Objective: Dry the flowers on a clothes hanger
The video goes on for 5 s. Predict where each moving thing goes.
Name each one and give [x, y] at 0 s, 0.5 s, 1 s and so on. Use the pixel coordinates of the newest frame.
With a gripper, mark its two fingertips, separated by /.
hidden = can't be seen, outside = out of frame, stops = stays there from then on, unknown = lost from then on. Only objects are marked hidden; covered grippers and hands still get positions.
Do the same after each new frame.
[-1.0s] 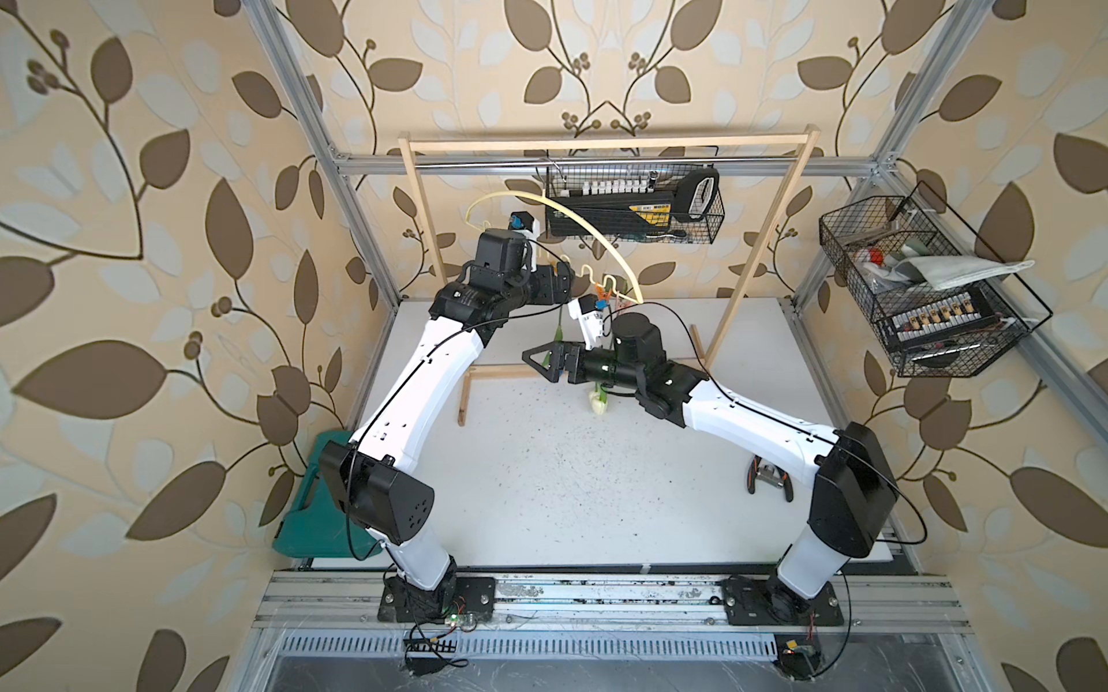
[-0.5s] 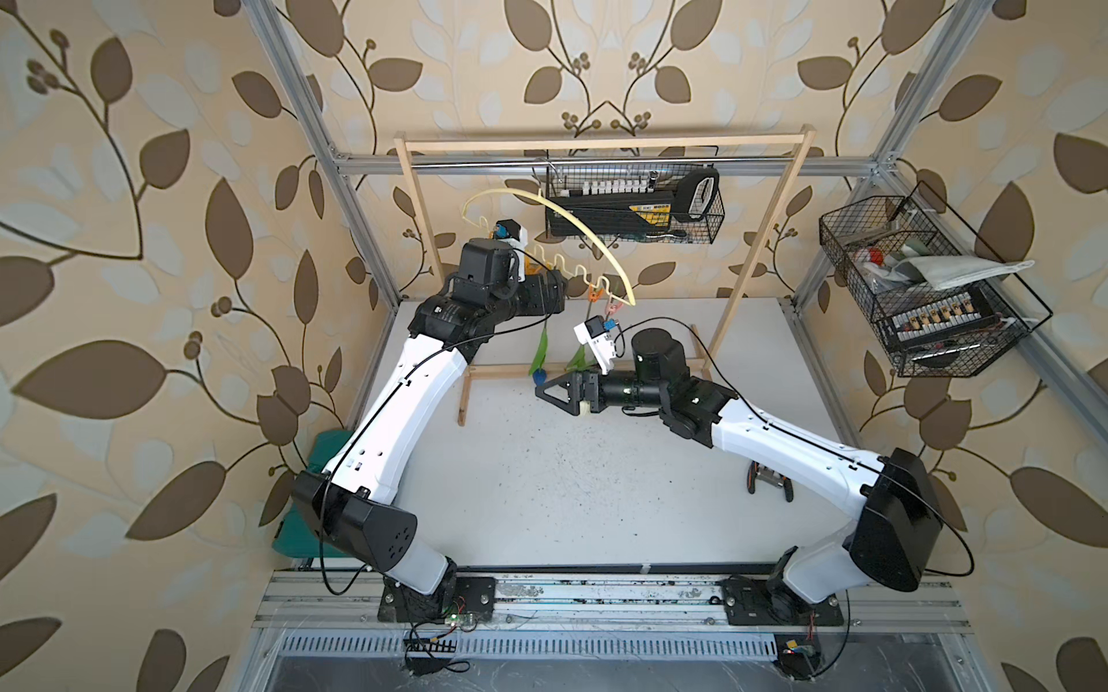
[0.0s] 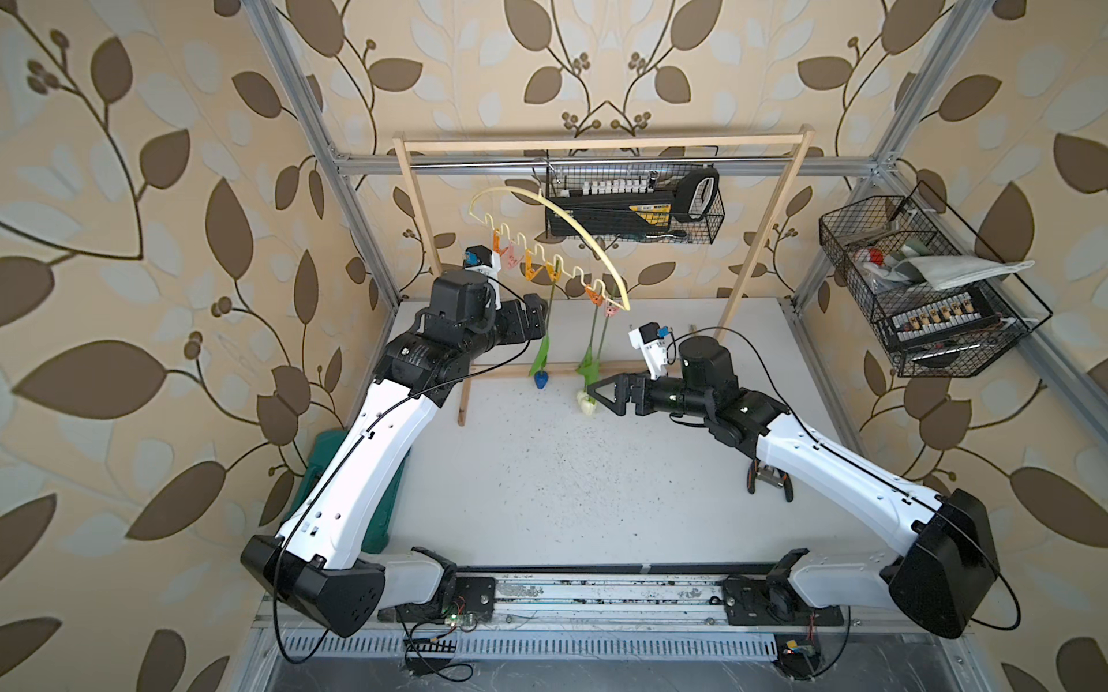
white tulip: [587, 358] [580, 360] [586, 357] [602, 346] [593, 353] [586, 358] [581, 362] [563, 370] [548, 370] stops
white tulip: [592, 374] [587, 377] [592, 373] [615, 353] [635, 343] [621, 356] [596, 376] [563, 379] [550, 380] [544, 381] [541, 381]
robot's left gripper: [498, 311]/[546, 306] [483, 344]/[530, 333] [484, 349]/[530, 337] [482, 352]/[529, 339] [481, 355]/[527, 342] [481, 355]/[527, 342] [481, 355]/[527, 343] [450, 358]/[500, 346] [437, 381]/[484, 377] [430, 399]/[476, 396] [421, 409]/[464, 403]
robot's right gripper: [589, 389]/[615, 385] [601, 373]/[624, 375] [590, 347]/[616, 350] [619, 322]/[644, 328] [635, 314]/[657, 320] [640, 317]/[663, 323] [644, 318]/[669, 325] [653, 357]/[692, 361] [688, 385]/[735, 383] [709, 409]/[756, 404] [720, 404]/[764, 407]

